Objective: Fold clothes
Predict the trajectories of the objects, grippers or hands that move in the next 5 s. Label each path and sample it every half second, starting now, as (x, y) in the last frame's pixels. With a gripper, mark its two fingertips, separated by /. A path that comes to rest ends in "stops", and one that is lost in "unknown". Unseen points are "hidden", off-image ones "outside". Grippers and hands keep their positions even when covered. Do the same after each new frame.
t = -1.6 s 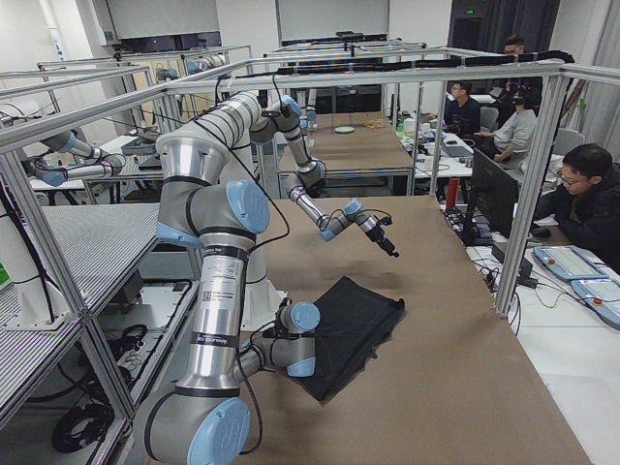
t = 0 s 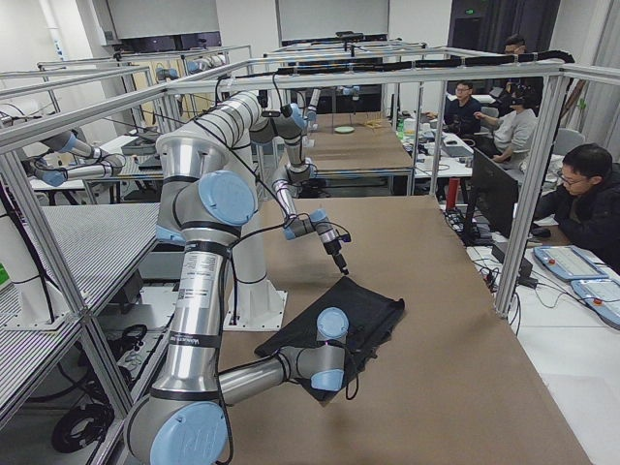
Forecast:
black garment: (332, 333) (332, 333) (332, 333) (332, 333) (334, 333) (348, 325) (365, 320) (381, 317) (384, 317) stops
left gripper: (335, 358)/(340, 355) (335, 359)/(340, 355) (336, 360)/(341, 356) (336, 360)/(341, 356) (335, 361)/(340, 357) (336, 361)/(341, 357) (336, 359)/(341, 355) (336, 357)/(341, 354) (350, 348)/(355, 345) (367, 339)/(371, 336) (383, 329)/(387, 326)
right gripper: (345, 275)/(349, 272) (343, 277)/(347, 274) (342, 279)/(344, 277) (340, 281)/(342, 279) (345, 278)/(347, 276) (367, 275)/(369, 273) (394, 276)/(397, 274) (421, 278)/(424, 276) (428, 275)/(431, 273) (430, 271)/(434, 269) (433, 267)/(437, 265)

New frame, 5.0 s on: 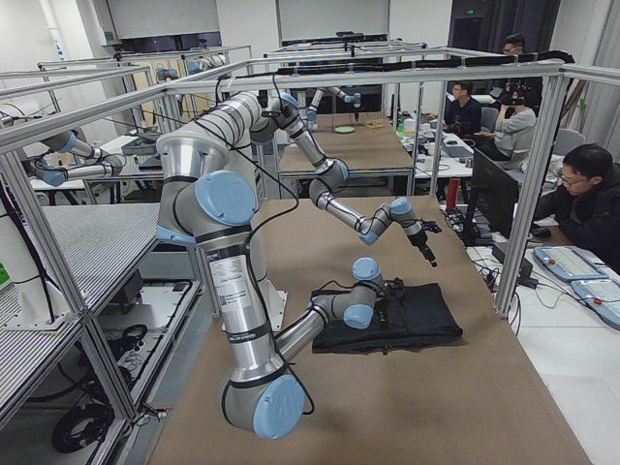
left gripper: (384, 328)/(387, 325) (402, 328)/(406, 325) (421, 327)/(425, 324) (432, 327)/(436, 324) (430, 328)/(434, 326) (432, 328)/(436, 326) (435, 328)/(438, 326) (438, 328)/(441, 326) (441, 332)/(443, 330) (443, 339)/(446, 337) (443, 344)/(446, 342)

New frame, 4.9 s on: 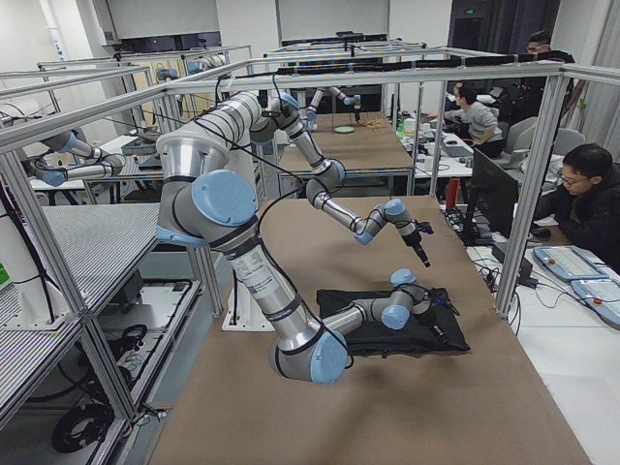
left gripper: (446, 344)/(449, 342) (433, 346)/(436, 344) (420, 348)/(424, 346) (414, 354)/(418, 351) (408, 359)/(412, 357) (403, 365)/(407, 363) (393, 350)/(397, 348) (383, 334)/(387, 332) (377, 332)/(381, 330) (374, 340)/(378, 338) (371, 343)/(374, 341)

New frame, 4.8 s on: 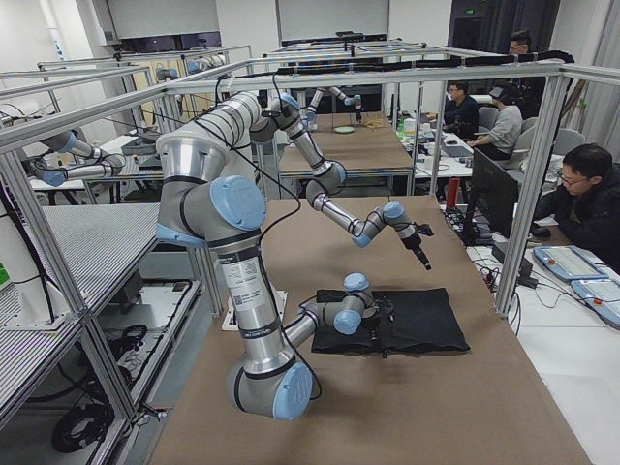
left gripper: (373, 345)/(377, 342) (368, 342)/(372, 339) (362, 339)/(366, 336) (357, 335)/(361, 333) (344, 341)/(348, 337) (330, 347)/(333, 343) (323, 347)/(326, 344) (316, 347)/(319, 345) (312, 345)/(315, 343) (320, 332)/(323, 330) (321, 330)/(324, 328)
right gripper: (427, 270)/(431, 268) (427, 270)/(431, 268) (427, 270)/(432, 268) (427, 270)/(432, 268) (427, 270)/(432, 268) (427, 270)/(431, 268) (427, 270)/(431, 268) (427, 270)/(431, 268) (426, 271)/(430, 269) (426, 273)/(430, 270) (410, 271)/(414, 268)

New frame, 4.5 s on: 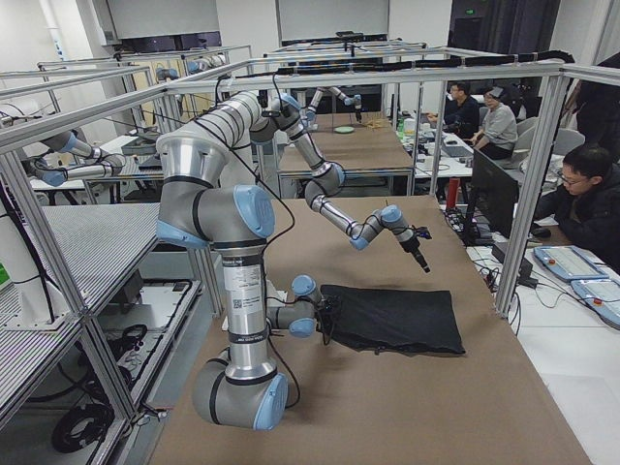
left gripper: (321, 331)/(324, 329) (321, 330)/(324, 328) (322, 328)/(325, 326) (323, 327)/(325, 325) (323, 326)/(326, 325) (324, 326)/(327, 324) (326, 325)/(329, 323) (326, 324)/(329, 322) (325, 324)/(328, 322) (324, 324)/(327, 322) (327, 319)/(330, 317)
right gripper: (426, 273)/(430, 270) (408, 271)/(413, 268) (391, 269)/(395, 266) (373, 267)/(378, 264) (356, 274)/(361, 271) (341, 281)/(345, 278) (327, 284)/(330, 281) (324, 283)/(327, 281) (324, 281)/(327, 279) (324, 279)/(327, 277) (329, 277)/(332, 275)

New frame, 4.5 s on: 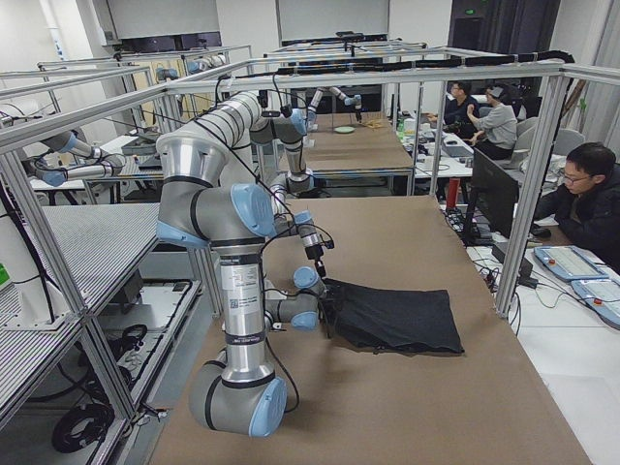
left gripper: (324, 324)/(326, 322) (327, 318)/(330, 316) (331, 313)/(334, 311) (335, 308)/(338, 306) (348, 310)/(351, 309) (362, 314)/(365, 312) (376, 318)/(379, 316) (380, 318)/(383, 315) (381, 316)/(386, 313) (384, 316)/(389, 312) (395, 320)/(400, 316)
right gripper: (324, 279)/(326, 277) (330, 277)/(332, 275) (335, 275)/(338, 273) (341, 273)/(344, 271) (355, 275)/(358, 273) (370, 276)/(373, 274) (385, 278)/(388, 276) (393, 274)/(397, 272) (400, 269)/(403, 266) (406, 264)/(409, 260) (410, 255)/(414, 252)

